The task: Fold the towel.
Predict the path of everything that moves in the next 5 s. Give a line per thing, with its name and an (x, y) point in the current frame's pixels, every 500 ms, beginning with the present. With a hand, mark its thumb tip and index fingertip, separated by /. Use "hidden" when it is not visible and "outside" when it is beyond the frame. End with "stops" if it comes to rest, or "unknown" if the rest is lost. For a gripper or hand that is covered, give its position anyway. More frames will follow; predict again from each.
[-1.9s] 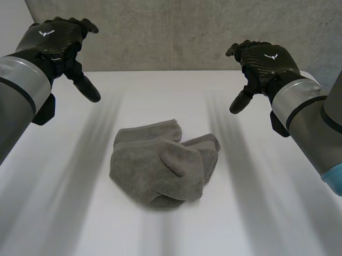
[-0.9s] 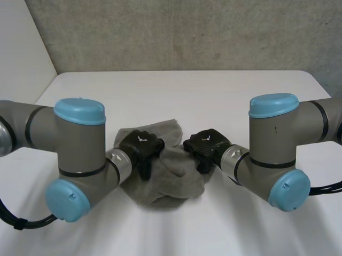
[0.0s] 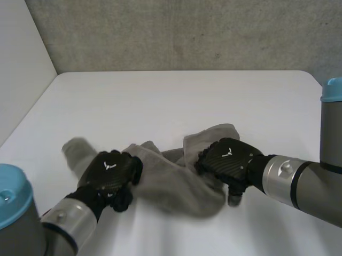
gray towel: (162, 171) (157, 183) (157, 183) (150, 64) (170, 81) (165, 156) (163, 155) (163, 149) (174, 147) (180, 144) (178, 138)
left black-gloved robot hand: (125, 205)/(137, 180) (130, 166)/(144, 119) (134, 175)/(150, 150) (96, 65)/(99, 47) (106, 99)/(110, 81) (108, 150)/(114, 131) (96, 149)/(100, 129) (91, 148)/(97, 126) (87, 116)/(93, 97) (86, 105)/(92, 86) (90, 124)/(96, 104)
right black-gloved robot hand: (233, 204)/(198, 170) (228, 158)/(196, 116) (202, 162)/(182, 147) outside (235, 87)/(225, 71) (240, 154)/(229, 138) (244, 159)/(233, 143) (248, 153)/(238, 138) (262, 117)/(245, 99) (268, 101)/(247, 81) (264, 117)/(241, 93)

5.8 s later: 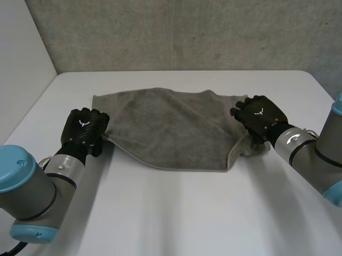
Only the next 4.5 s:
gray towel: (175, 130) (175, 129) (177, 128) (187, 141) (191, 142) (187, 138) (186, 137) (186, 137) (226, 143) (191, 145)
left black-gloved robot hand: (97, 154)/(103, 133) (95, 153)/(101, 133) (85, 152)/(91, 130) (76, 175)/(85, 150) (101, 140)/(107, 122) (111, 129)/(119, 94) (111, 139)/(117, 92) (108, 150)/(112, 97) (108, 150)/(110, 95) (106, 148)/(108, 92)
right black-gloved robot hand: (257, 143)/(232, 113) (254, 150)/(238, 137) (278, 149)/(267, 136) (314, 158)/(302, 147) (279, 131)/(266, 118) (262, 125)/(247, 98) (272, 135)/(259, 112) (286, 148)/(277, 135) (306, 125)/(293, 107) (156, 158)/(135, 134)

